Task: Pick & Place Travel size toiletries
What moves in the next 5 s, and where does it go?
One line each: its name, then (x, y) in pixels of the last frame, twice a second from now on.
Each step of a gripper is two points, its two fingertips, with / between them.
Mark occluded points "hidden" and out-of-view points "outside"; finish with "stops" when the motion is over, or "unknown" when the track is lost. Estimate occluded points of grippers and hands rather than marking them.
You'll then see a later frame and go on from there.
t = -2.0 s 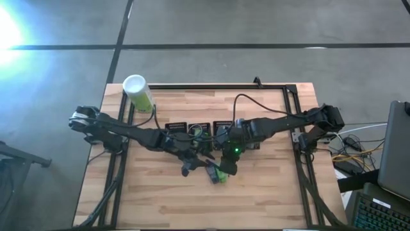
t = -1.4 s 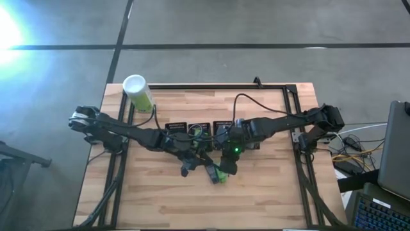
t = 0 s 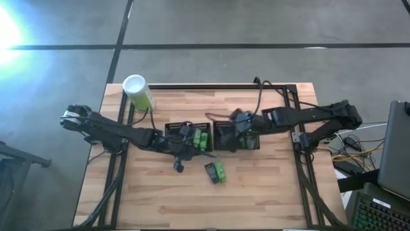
blue disposable razor: (206, 154) (177, 124) (174, 135) (176, 138) stops
green toiletry tube: (220, 172) (220, 172) (220, 172) (220, 172) (220, 172) (220, 172) (220, 172) hidden hidden (207, 159) (200, 140)
robot's left gripper: (201, 150)/(201, 152) (172, 127)/(173, 129) (170, 140)/(171, 141) (174, 142)/(176, 143) (173, 143)/(178, 146) (177, 142)/(181, 148) (173, 141)/(177, 148) (173, 142)/(177, 149) (173, 142)/(176, 149) (172, 142)/(176, 149) (169, 138)/(172, 145)
robot's right gripper: (220, 140)/(229, 130) (232, 128)/(242, 121) (231, 129)/(242, 122) (231, 129)/(243, 122) (231, 135)/(243, 127) (231, 149)/(242, 142) (224, 174)/(235, 166) (217, 178)/(229, 171) (217, 179)/(226, 173) (217, 175)/(220, 172) (199, 143)/(203, 142)

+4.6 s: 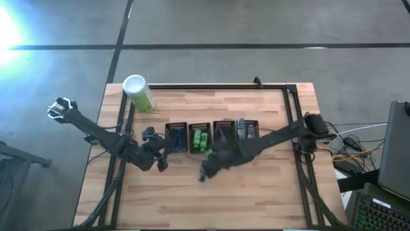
green toiletry tube: (207, 159) (199, 135) (199, 137) stops
robot's left gripper: (172, 141)/(175, 149) (168, 137)/(172, 145) (167, 136)/(170, 144) (167, 136)/(170, 144) (167, 140)/(170, 148) (167, 144)/(170, 151) (167, 145)/(170, 151) (168, 148)/(171, 155) (169, 148)/(172, 155) (170, 150)/(172, 157) (172, 159)/(174, 165)
robot's right gripper: (213, 166)/(217, 164) (198, 142)/(203, 141) (196, 142)/(205, 141) (195, 145)/(205, 141) (195, 156)/(206, 151) (196, 164)/(207, 159) (197, 173)/(208, 168) (200, 176)/(212, 171) (199, 179)/(212, 176) (200, 179)/(213, 176) (211, 169)/(223, 162)

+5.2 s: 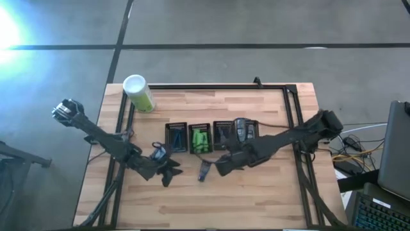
dark grey toiletry tube: (204, 171) (204, 171) (204, 171) (204, 171) (204, 171) (204, 171) (206, 170) (209, 169) (212, 168) (218, 165) (226, 161)
robot's left gripper: (180, 165)/(183, 171) (191, 173)/(195, 178) (199, 174)/(205, 180) (203, 174)/(211, 180) (202, 170)/(210, 176) (200, 169)/(208, 175) (199, 172)/(208, 177) (199, 173)/(206, 178) (202, 175)/(206, 178) (212, 164)/(214, 170) (219, 159)/(221, 165)
robot's right gripper: (219, 163)/(231, 155) (239, 156)/(250, 148) (242, 156)/(252, 148) (246, 163)/(255, 153) (247, 163)/(255, 153) (247, 162)/(255, 153) (247, 162)/(255, 153) (247, 162)/(255, 153) (247, 163)/(255, 154) (237, 170)/(243, 162) (233, 161)/(239, 154)

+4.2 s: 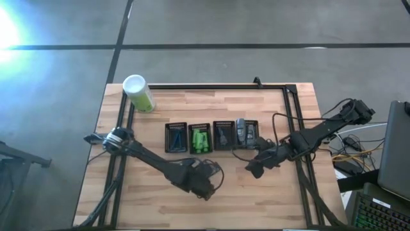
dark grey toiletry tube: (213, 167) (221, 163) (229, 159) (230, 159) (230, 158) (229, 149) (227, 136) (227, 133) (226, 135) stops
robot's left gripper: (205, 173)/(209, 177) (216, 162)/(218, 168) (221, 157)/(223, 163) (222, 157)/(224, 163) (222, 156)/(225, 162) (210, 151)/(216, 161) (187, 143)/(195, 152) (176, 141)/(183, 147) (170, 141)/(176, 147) stops
robot's right gripper: (246, 168)/(254, 159) (234, 165)/(240, 157) (233, 162)/(239, 156) (235, 159)/(237, 156) (235, 158)/(235, 158) (237, 150)/(237, 150) (237, 135)/(237, 135) (233, 134)/(233, 134) (227, 135)/(227, 135) (226, 137)/(230, 135) (222, 145)/(231, 139)

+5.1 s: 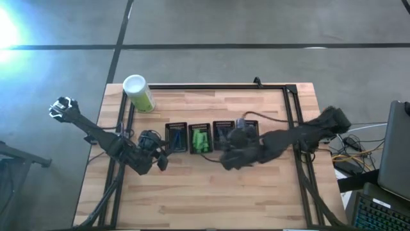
robot's left gripper: (169, 142)/(174, 149) (178, 149)/(181, 157) (179, 143)/(178, 151) (160, 135)/(156, 143) (161, 134)/(160, 141) (162, 135)/(161, 142) (160, 124)/(162, 132) (162, 129)/(163, 138) stops
robot's right gripper: (222, 146)/(229, 139) (235, 147)/(236, 138) (235, 149)/(233, 143) (260, 142)/(257, 138) (261, 143)/(259, 140) (255, 146)/(255, 145) (255, 147)/(254, 144) (256, 148)/(254, 144) (256, 149)/(254, 143) (256, 149)/(253, 143) (256, 142)/(255, 135)

